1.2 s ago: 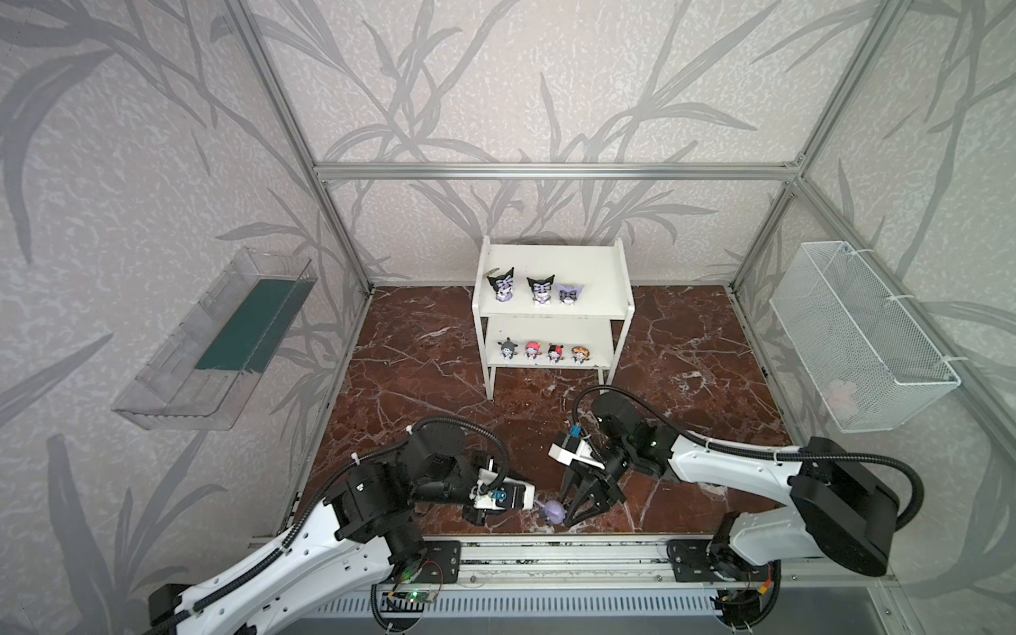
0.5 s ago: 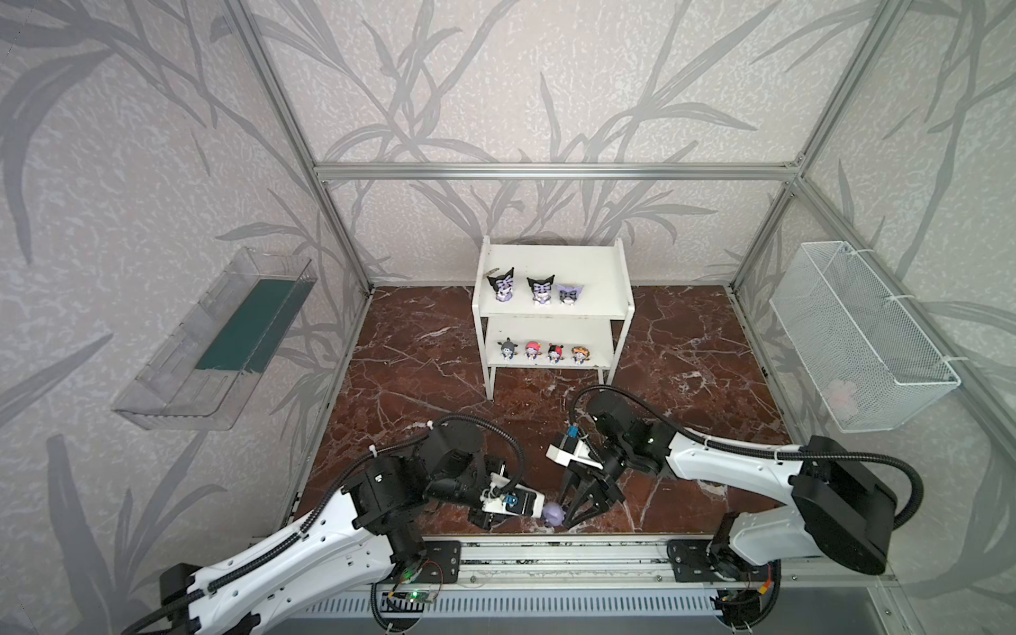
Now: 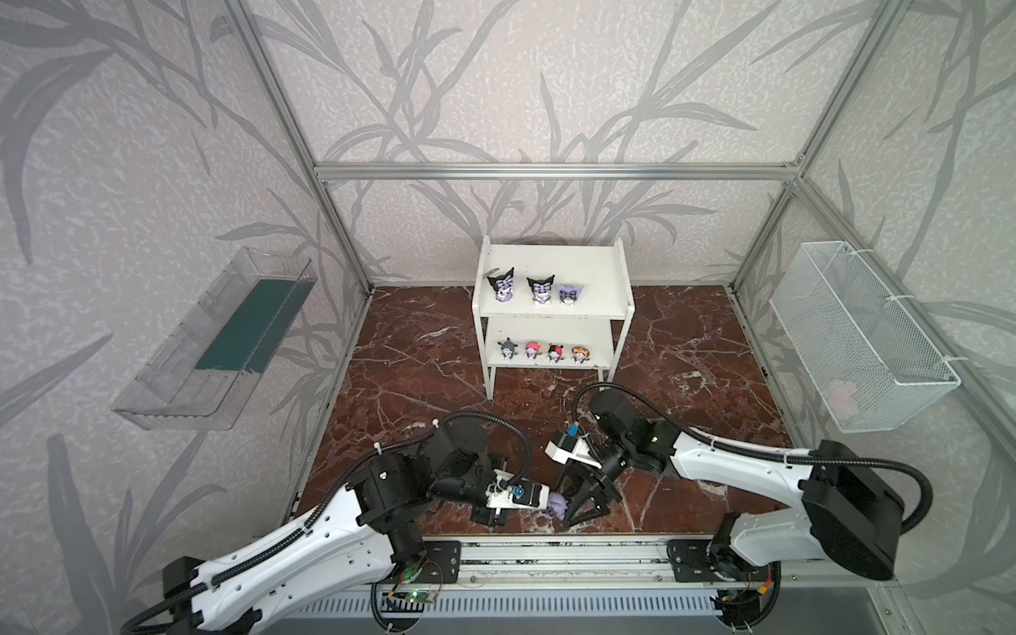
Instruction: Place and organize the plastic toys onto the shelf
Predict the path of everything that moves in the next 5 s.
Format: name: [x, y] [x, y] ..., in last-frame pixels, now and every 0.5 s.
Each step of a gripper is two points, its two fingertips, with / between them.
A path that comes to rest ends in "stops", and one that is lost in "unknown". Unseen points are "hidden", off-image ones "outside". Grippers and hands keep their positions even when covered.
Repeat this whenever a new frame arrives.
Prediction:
purple toy figure: [554, 505] [549, 467] [548, 437] [544, 432] [549, 427] [569, 387] [598, 322] [602, 300] stops
robot's left gripper: [540, 501]/[540, 501] [537, 474]/[537, 474] [542, 449]/[542, 449] [543, 447]/[543, 447] [540, 442]/[545, 447] [505, 401]/[539, 438] [490, 396]/[525, 435] stops
robot's right gripper: [564, 524]/[549, 506] [571, 486]/[573, 452] [551, 467]/[562, 438] [544, 443]/[551, 428] [545, 438]/[551, 425] [570, 390]/[580, 379] [602, 310]/[616, 303] [597, 295]/[610, 290] [598, 291]/[611, 287] stops

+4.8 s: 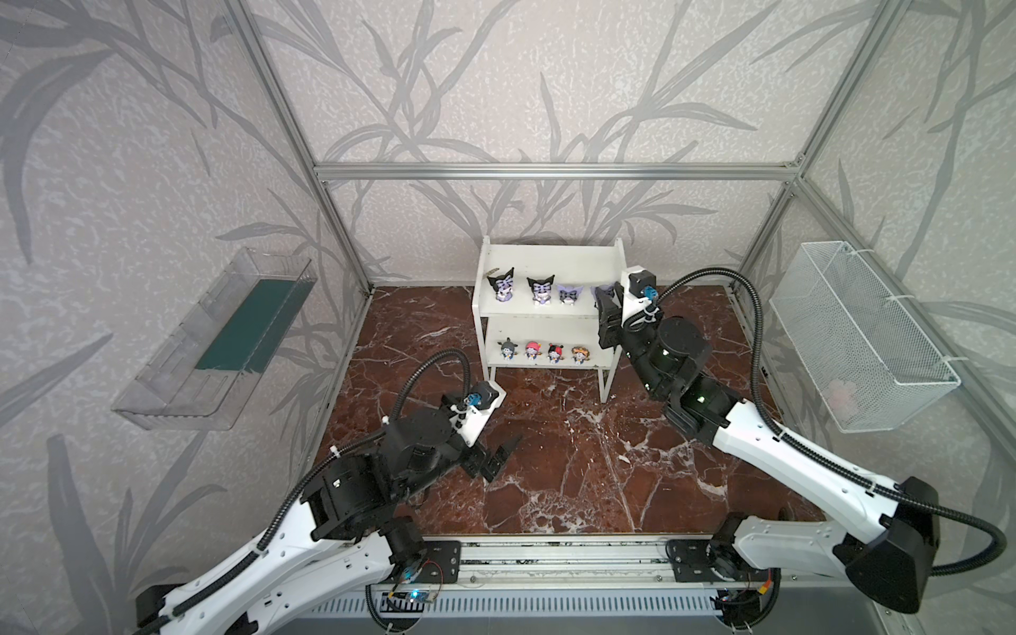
robot's left gripper: [488, 397]/[522, 436] [483, 393]/[519, 430] [431, 378]/[478, 389] [379, 384]/[423, 376] [394, 375]/[434, 370] [399, 370]/[437, 365] stops
robot's right gripper: [598, 288]/[616, 284] [612, 287]/[648, 279] [691, 310]/[741, 315] [663, 359]/[704, 361] [666, 355]/[706, 355] [661, 372]/[699, 372] [657, 371]/[695, 370] stops

